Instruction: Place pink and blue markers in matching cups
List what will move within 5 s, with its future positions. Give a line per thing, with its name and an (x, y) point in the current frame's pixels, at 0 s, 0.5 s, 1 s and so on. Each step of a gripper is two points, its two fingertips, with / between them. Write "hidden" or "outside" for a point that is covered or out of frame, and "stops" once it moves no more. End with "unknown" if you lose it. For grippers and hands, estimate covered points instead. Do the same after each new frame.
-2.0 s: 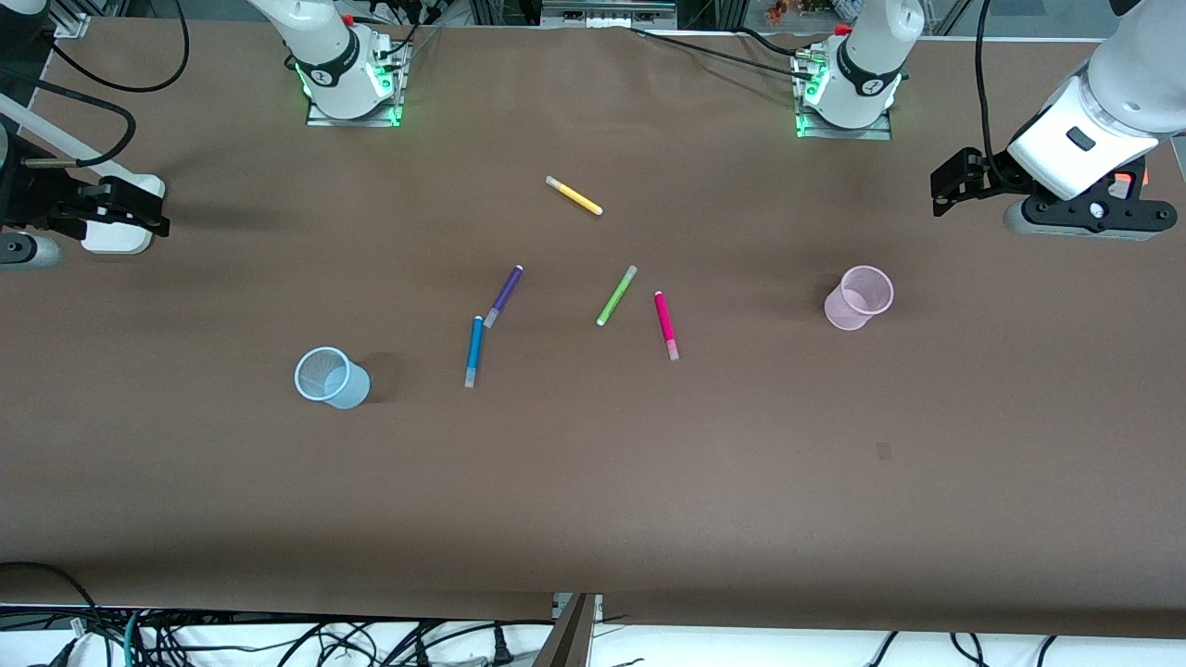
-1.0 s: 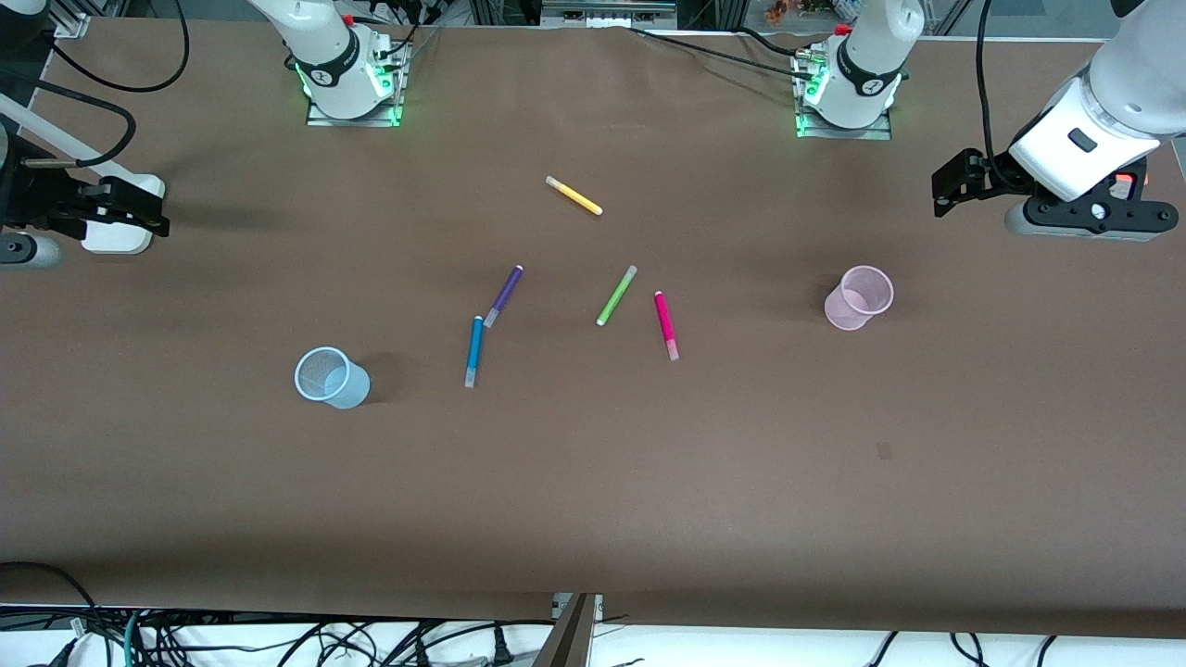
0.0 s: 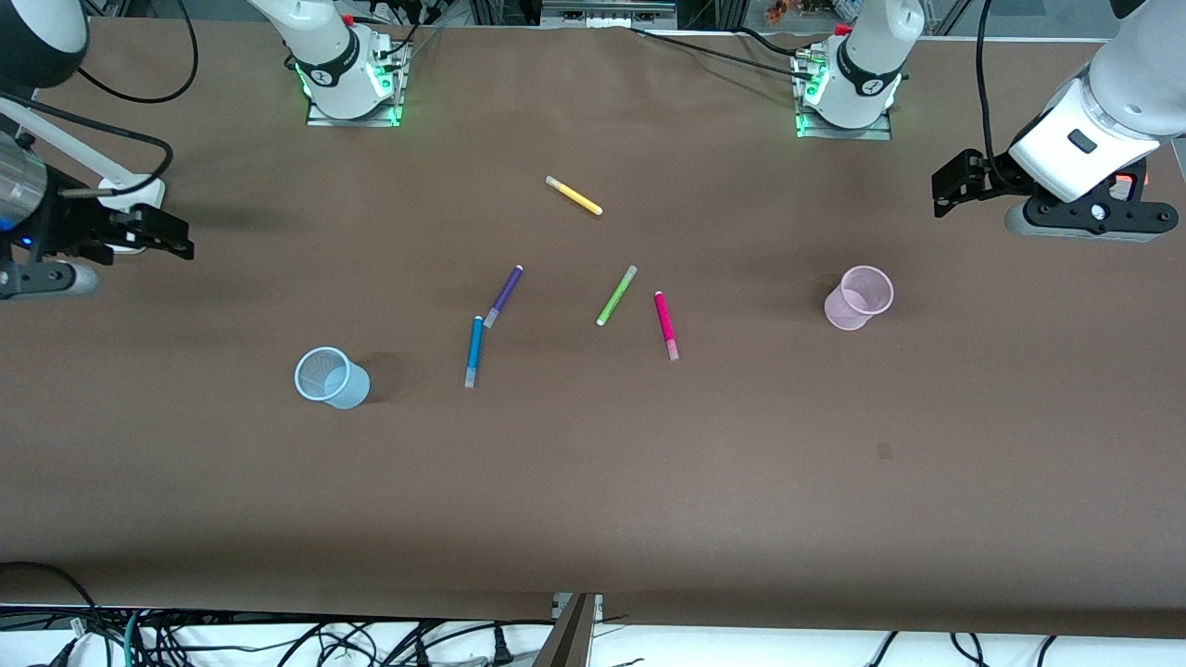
blue marker: (473, 350) (473, 350) (473, 350) (473, 350) (473, 350) (473, 350) (473, 350) (464, 351) (421, 358) (378, 364) (345, 370)
robot's left gripper: (939, 209)/(1015, 214) (938, 212)/(1013, 217) (924, 228)/(997, 233) (916, 247)/(984, 251) (865, 283)/(928, 287) (764, 294)/(823, 289) (681, 326)/(733, 318) (654, 341)/(702, 332) (651, 337)/(695, 330) (649, 331)/(688, 325) (661, 331)/(670, 329)
robot's right gripper: (114, 258)/(188, 253) (174, 287)/(243, 277) (264, 334)/(327, 321) (345, 354)/(402, 357) (392, 373)/(444, 379) (424, 377)/(473, 383) (440, 377)/(485, 382) (465, 380)/(474, 381) (450, 401)/(459, 400) (393, 414)/(403, 410) (335, 403)/(343, 395)

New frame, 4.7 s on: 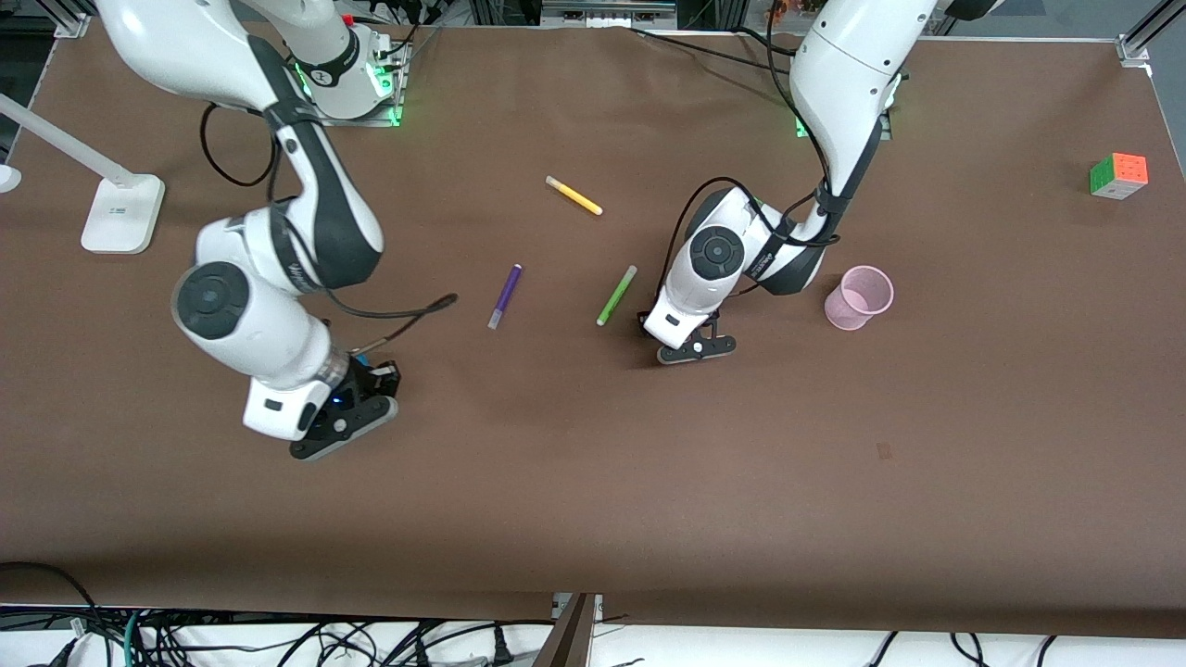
blue marker: (361, 367) (337, 371) (313, 375) (313, 376) (322, 374) (326, 374) stops
pink marker: hidden hidden (756, 309) (825, 316) (850, 315) (854, 306) stops
robot's left gripper: (654, 332)/(682, 327) (662, 332)/(671, 330) (721, 324)/(731, 323) (833, 322)/(844, 325) (848, 315)/(856, 321) (849, 301)/(854, 309) (850, 296)/(854, 305) (860, 295)/(864, 307) (861, 281)/(879, 326) (886, 288)/(925, 326) (922, 259)/(990, 275)
robot's right gripper: (373, 415)/(383, 410) (314, 396)/(320, 387) (309, 391)/(313, 381) (321, 382)/(322, 372) (335, 377)/(335, 366) (332, 372)/(332, 354) (308, 390)/(312, 334) (274, 385)/(295, 338) (241, 353)/(282, 323) (187, 308)/(247, 294) (162, 274)/(230, 270)

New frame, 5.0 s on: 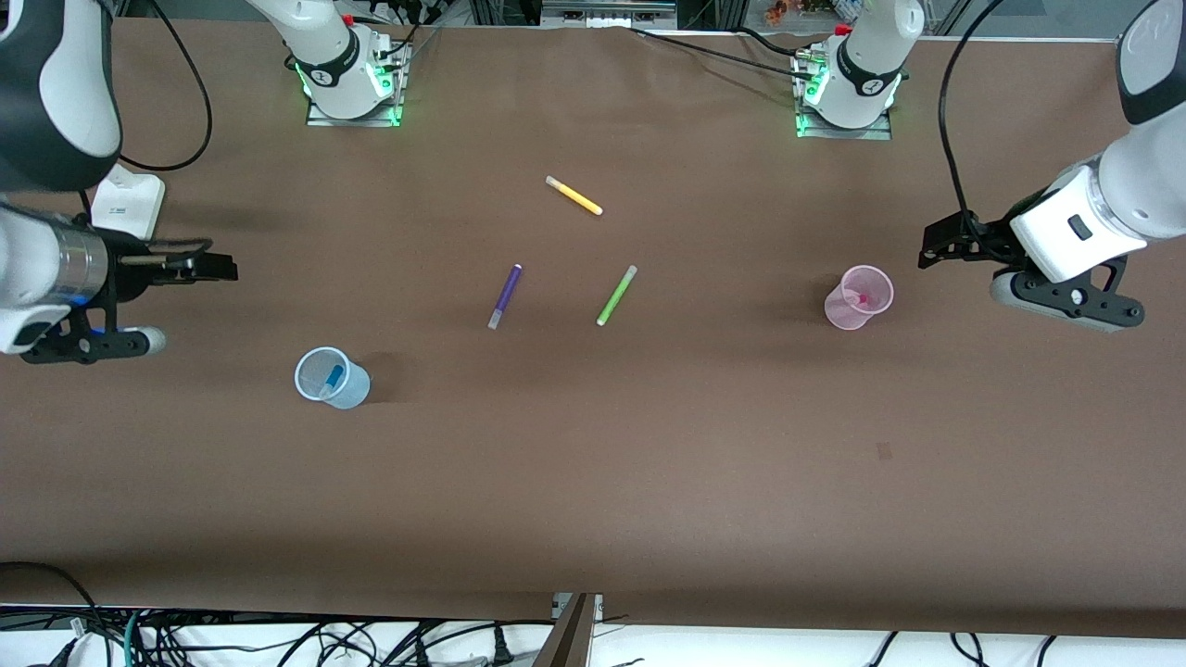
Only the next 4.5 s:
robot's left gripper: (924, 260)/(991, 279) (912, 259)/(980, 265) (904, 250)/(973, 256) (898, 241)/(972, 247) (929, 234)/(1002, 248) (917, 218)/(989, 234) (923, 222)/(994, 236) stops
robot's right gripper: (164, 277)/(232, 273) (110, 250)/(186, 249) (100, 215)/(177, 215) stops

